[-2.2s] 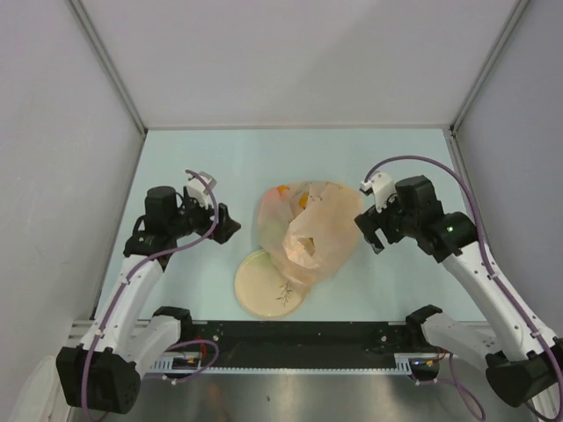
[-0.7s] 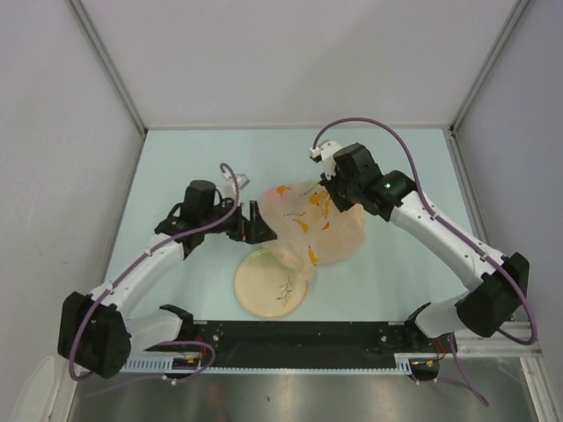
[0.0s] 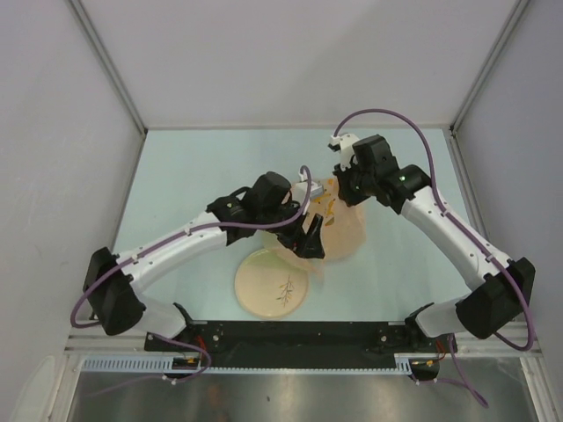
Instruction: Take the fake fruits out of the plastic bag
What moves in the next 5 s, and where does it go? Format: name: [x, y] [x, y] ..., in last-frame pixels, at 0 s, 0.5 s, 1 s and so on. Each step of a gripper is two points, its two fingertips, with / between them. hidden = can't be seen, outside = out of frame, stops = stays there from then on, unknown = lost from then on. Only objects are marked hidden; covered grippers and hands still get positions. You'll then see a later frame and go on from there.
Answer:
translucent peach plastic bag: [314, 224] [313, 224] [322, 212] [324, 165] [333, 161] [339, 175] [335, 159] [323, 123] [294, 146] [275, 183] [277, 182]
green apple: hidden hidden hidden hidden hidden hidden hidden [275, 105] [274, 158] [269, 206] hidden
orange-yellow mango: hidden hidden hidden [333, 197] hidden hidden [340, 190] [320, 142] hidden hidden hidden
robot's left gripper: [307, 241]/[324, 255] [298, 263]/[319, 280] [305, 213]/[305, 213] [269, 74]/[269, 74] [267, 101]/[293, 119] [339, 127]/[360, 149] [335, 121]/[335, 121] [259, 18]/[259, 18] [260, 202]/[264, 204] [246, 193]/[262, 200] [240, 198]/[240, 198]
robot's right gripper: [341, 195]/[341, 195] [344, 198]/[344, 198] [361, 186]/[361, 186] [373, 95]/[373, 95] [379, 125]/[379, 125] [382, 153]/[382, 153] [384, 126]/[384, 126] [382, 47]/[382, 47] [346, 181]/[362, 174] [289, 202]/[301, 177] [286, 212]/[289, 208]

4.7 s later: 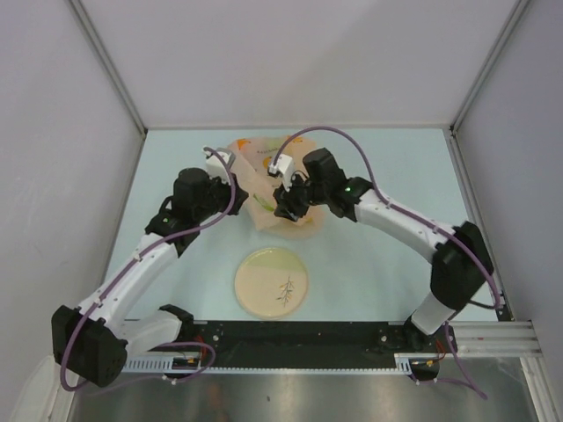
translucent peach plastic bag: [275, 183] [279, 181] [277, 181] [276, 182] [276, 182] [277, 181] [279, 180] [280, 178] [285, 178] stops
robot's left gripper: [245, 193]/[247, 193] [249, 195]/[271, 208] [294, 194]/[310, 218] [267, 195]/[286, 221] [287, 208]/[289, 212] [262, 187]/[262, 187] [261, 208]/[261, 208] [259, 209]/[259, 209] [268, 196]/[268, 196] [272, 174]/[272, 174] [271, 179]/[271, 179]
robot's right gripper: [276, 213]/[280, 203] [300, 200]/[310, 193] [323, 186]/[338, 175] [302, 206]/[311, 192] [323, 208]/[333, 198] [280, 231]/[286, 218] [282, 214]/[290, 205] [301, 202]/[311, 193] [334, 143]/[347, 135] [290, 199]/[300, 176] [313, 220]/[316, 202]

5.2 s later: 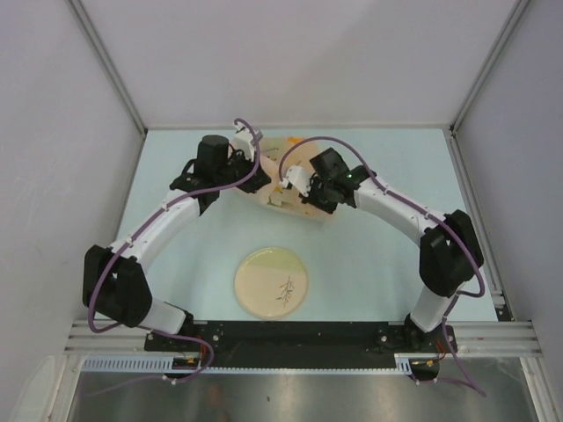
translucent peach plastic bag: [287, 178] [317, 160] [310, 172] [305, 170] [300, 170] [297, 171] [292, 168] [291, 170] [285, 173] [283, 176] [281, 177]
green apple: hidden [297, 173] [302, 191] hidden hidden [296, 179] [276, 186] [277, 186] hidden [281, 183] hidden
orange-yellow mango: hidden [314, 166] hidden hidden hidden hidden [299, 174] [299, 174] [296, 178] hidden hidden
robot's left gripper: [271, 179]/[271, 179] [283, 181]/[283, 181] [292, 184]/[292, 184] [289, 180]/[289, 180] [281, 189]/[281, 189] [276, 199]/[276, 199] [276, 198]/[276, 198] [272, 200]/[272, 200] [263, 209]/[263, 209] [251, 212]/[251, 212] [251, 213]/[251, 213]
robot's right gripper: [321, 204]/[321, 204] [383, 150]/[384, 149] [316, 184]/[331, 163] [321, 182]/[322, 180] [331, 192]/[332, 191] [315, 181]/[326, 162] [308, 179]/[316, 160] [297, 180]/[310, 166] [277, 193]/[291, 184] [267, 183]/[281, 175] [257, 193]/[275, 181]

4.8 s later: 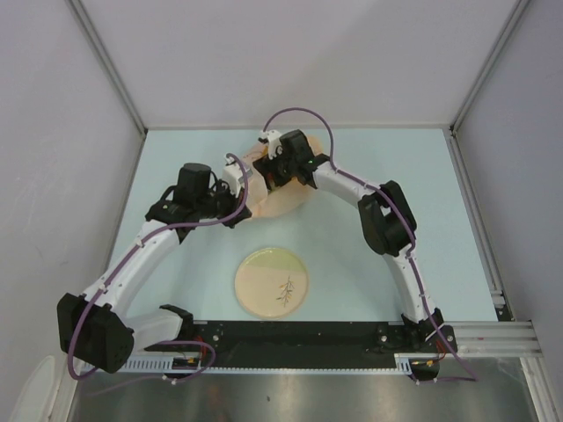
translucent peach plastic bag: [281, 178] [281, 177] [283, 177] [286, 171] [289, 168] [288, 169] [286, 170] [282, 174] stops
green apple: hidden [275, 187] [296, 184] [282, 213] [261, 266] [254, 281] [263, 270] [286, 258] [274, 252] [265, 253] [261, 254]
orange-yellow mango: hidden hidden hidden [307, 171] [302, 171] [302, 171] hidden hidden [295, 176] [293, 169] [290, 171]
robot's left gripper: [251, 214]/[251, 214] [251, 213]/[251, 213] [254, 207]/[254, 207] [260, 179]/[260, 179] [249, 179]/[249, 179] [244, 182]/[244, 182] [245, 184]/[245, 184] [245, 195]/[245, 195] [244, 199]/[244, 199] [255, 208]/[255, 208] [265, 214]/[265, 214]
robot's right gripper: [257, 188]/[274, 176] [260, 199]/[273, 190] [282, 185]/[295, 175] [271, 233]/[274, 211] [252, 282]/[251, 260] [246, 299]/[245, 271] [264, 245]/[267, 214] [282, 191]/[287, 182] [298, 175]/[311, 163] [289, 165]/[310, 155] [279, 167]/[300, 157]

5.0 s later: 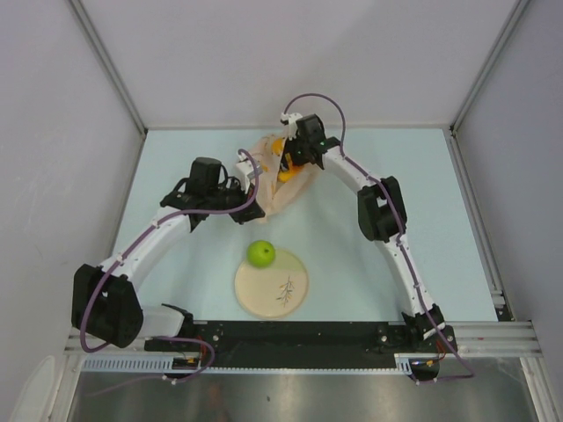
translucent peach plastic bag: [281, 174] [281, 177] [283, 176] [285, 175] [289, 170] [299, 165] [301, 161] [299, 161] [294, 165] [288, 168] [286, 166]
orange-yellow mango: [289, 171] [293, 176] [290, 177] [291, 176] [309, 171] [294, 217] [293, 251] [297, 269] [297, 276] stops
yellow banana: hidden [291, 165] hidden hidden hidden hidden [304, 158] [303, 160] hidden hidden [290, 160]
robot's left gripper: [265, 214]/[265, 214] [265, 214]/[265, 214] [265, 214]/[265, 214] [265, 214]/[265, 214] [265, 204]/[265, 204] [266, 178]/[266, 178] [263, 170]/[263, 170] [261, 176]/[261, 176] [261, 186]/[261, 186] [259, 196]/[259, 196] [256, 194]/[256, 194]
robot's right gripper: [279, 167]/[300, 157] [273, 160]/[294, 150] [277, 174]/[300, 166] [283, 181]/[305, 174] [291, 171]/[308, 164] [282, 218]/[289, 198] [274, 256]/[283, 238] [281, 273]/[292, 255] [298, 241]/[312, 218] [298, 193]/[307, 182] [305, 156]/[318, 146]

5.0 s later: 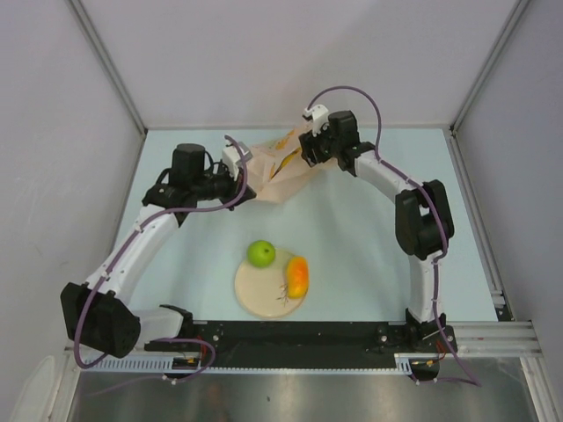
translucent peach plastic bag: [285, 166] [318, 175] [320, 178] [318, 180] [311, 181] [304, 181] [306, 182] [306, 180] [304, 178] [306, 177] [311, 176]
yellow banana: [289, 160] [321, 172] [319, 178] [313, 183] hidden hidden [308, 177] [310, 175] [309, 172] [307, 167] [311, 155]
robot's left gripper: [256, 194]/[256, 194] [273, 193]/[273, 193] [273, 190]/[273, 190] [268, 194]/[268, 194] [266, 203]/[266, 203] [268, 208]/[268, 208] [273, 207]/[273, 207] [274, 208]/[274, 208] [274, 207]/[274, 207] stops
robot's right gripper: [305, 156]/[318, 146] [367, 189]/[367, 189] [330, 214]/[338, 191] [318, 191]/[320, 186] [305, 181]/[323, 166] [310, 192]/[321, 181] [322, 180]/[322, 180] [311, 187]/[319, 175] [310, 170]/[316, 152] [314, 185]/[316, 167] [316, 187]/[317, 181]

